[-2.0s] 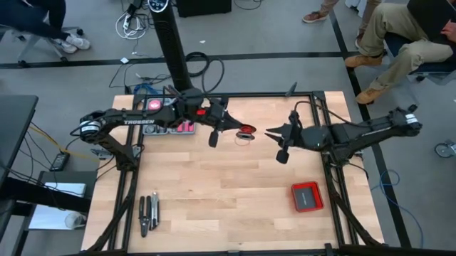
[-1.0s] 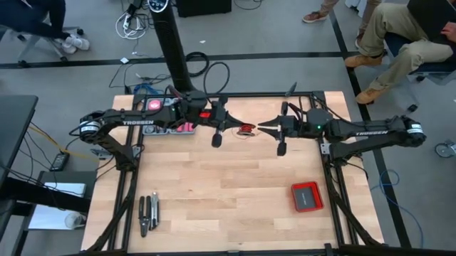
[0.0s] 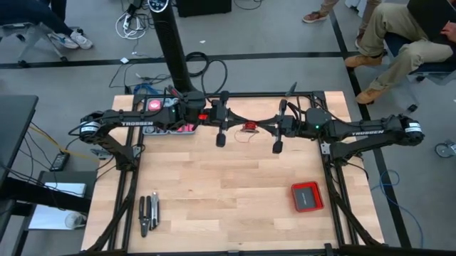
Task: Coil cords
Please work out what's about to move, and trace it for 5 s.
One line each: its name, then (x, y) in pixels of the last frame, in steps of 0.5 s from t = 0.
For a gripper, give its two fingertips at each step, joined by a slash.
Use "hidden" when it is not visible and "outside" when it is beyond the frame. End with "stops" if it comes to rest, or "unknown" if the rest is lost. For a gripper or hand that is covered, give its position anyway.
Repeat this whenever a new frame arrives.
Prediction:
robot's left gripper: (247, 122)/(247, 122) (246, 113)/(246, 122) (249, 125)/(249, 134) (252, 121)/(253, 129) (259, 124)/(259, 133) (260, 123)/(261, 131) (260, 128)/(261, 128) (260, 128)/(260, 129) (262, 128)/(262, 133) (260, 128)/(261, 133) (257, 124)/(258, 128)
robot's right gripper: (255, 124)/(255, 123) (257, 123)/(257, 123) (263, 119)/(263, 119) (261, 117)/(261, 117) (256, 117)/(256, 117) stops

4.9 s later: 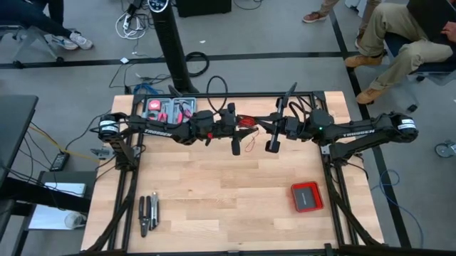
red wire spool: (247, 122) (246, 122) (246, 122) (248, 123) (251, 128) (256, 129) (257, 127) (256, 124) stops
robot's left gripper: (257, 124)/(258, 128) (258, 125)/(258, 130) (258, 129)/(258, 129) (256, 131)/(256, 131) (249, 126)/(249, 126) (247, 129)/(247, 129) (248, 129)/(248, 129) (250, 127)/(250, 127) stops
robot's right gripper: (253, 118)/(253, 118) (253, 118)/(253, 118) (252, 118)/(252, 118) (253, 119)/(253, 119) (258, 126)/(258, 126) (261, 125)/(261, 125) (264, 123)/(264, 123) (262, 120)/(262, 120) (259, 119)/(259, 119) stops

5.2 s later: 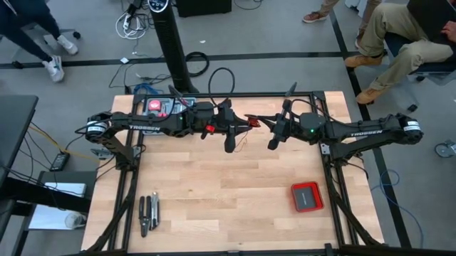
red wire spool: (253, 122) (249, 116) (246, 111) (246, 108) (249, 102) (252, 96) (256, 91) (260, 93) (264, 100) (267, 107) (265, 113)
robot's left gripper: (251, 124)/(252, 128) (253, 123)/(253, 126) (252, 125)/(253, 129) (252, 124)/(253, 128) (253, 133)/(254, 137) (253, 142)/(253, 146) (253, 141)/(253, 145) (254, 138)/(255, 142) (249, 135)/(249, 139) (244, 139)/(244, 143) (241, 134)/(241, 138)
robot's right gripper: (258, 117)/(258, 117) (257, 115)/(257, 115) (253, 108)/(253, 108) (252, 107)/(252, 107) (255, 101)/(255, 101) (258, 95)/(258, 95) (261, 91)/(261, 91) (266, 91)/(266, 91) (269, 100)/(269, 100) (275, 105)/(275, 105) (273, 107)/(273, 107)

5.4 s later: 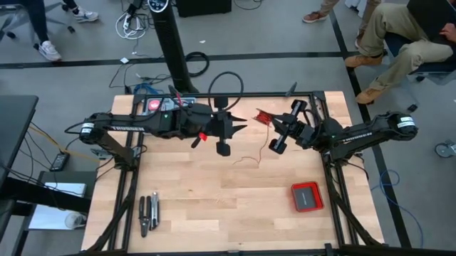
red wire spool: (264, 117) (261, 122) (258, 126) (255, 130) (254, 129) (254, 129) (250, 124) (245, 107) stops
robot's left gripper: (246, 120)/(246, 124) (241, 118)/(241, 123) (243, 118)/(243, 122) (245, 121)/(244, 126) (249, 119)/(248, 124) (250, 123)/(250, 123) (246, 120)/(246, 120) (240, 104)/(240, 104) (238, 98)/(238, 98) stops
robot's right gripper: (269, 114)/(269, 114) (262, 120)/(262, 120) (259, 126)/(259, 126) (258, 126)/(258, 126) (258, 125)/(258, 125) (256, 127)/(257, 124) (260, 121)/(262, 115) (263, 118)/(267, 113) (263, 126)/(266, 121) (257, 130)/(260, 125) (262, 129)/(265, 125)

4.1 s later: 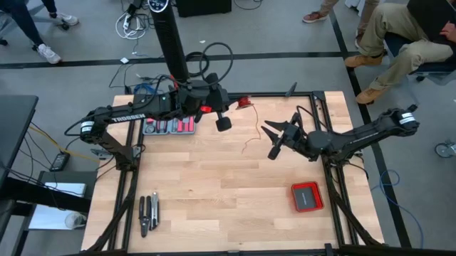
red wire spool: (244, 102) (244, 103) (244, 104) (244, 104) (244, 104) (248, 104) (253, 104) (258, 105) (255, 110) (251, 112) (251, 113)
robot's left gripper: (238, 98)/(238, 98) (238, 99)/(238, 99) (238, 99)/(238, 99) (238, 99)/(238, 99) (239, 100)/(239, 100) (240, 103)/(240, 103) (246, 100)/(246, 100) (255, 98)/(255, 98) (253, 104)/(253, 104) (245, 109)/(245, 109) (252, 106)/(252, 106)
robot's right gripper: (262, 127)/(265, 122) (257, 130)/(260, 125) (261, 131)/(264, 127) (260, 133)/(262, 129) (258, 132)/(260, 129) (264, 125)/(264, 125) (261, 113)/(261, 113) (249, 115)/(249, 115) (253, 114)/(253, 114) (261, 114)/(261, 114) (258, 116)/(259, 115)

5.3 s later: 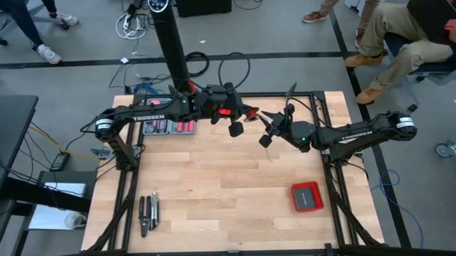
red wire spool: (252, 114) (252, 113) (255, 113) (257, 113) (259, 111) (260, 110) (261, 110) (262, 109) (263, 109) (263, 107) (264, 105)
robot's left gripper: (251, 108)/(251, 108) (250, 107)/(250, 107) (255, 107)/(255, 107) (254, 108)/(254, 108) (256, 106)/(256, 106) (257, 103)/(257, 103) (258, 103)/(258, 103) (258, 103)/(258, 103) stops
robot's right gripper: (258, 116)/(261, 112) (260, 122)/(263, 119) (265, 127)/(268, 124) (273, 128)/(275, 125) (272, 130)/(273, 129) (267, 135)/(269, 131) (266, 134)/(268, 131) (266, 132)/(267, 129) (266, 127)/(267, 127) (264, 120)/(264, 120) (246, 119)/(246, 119)

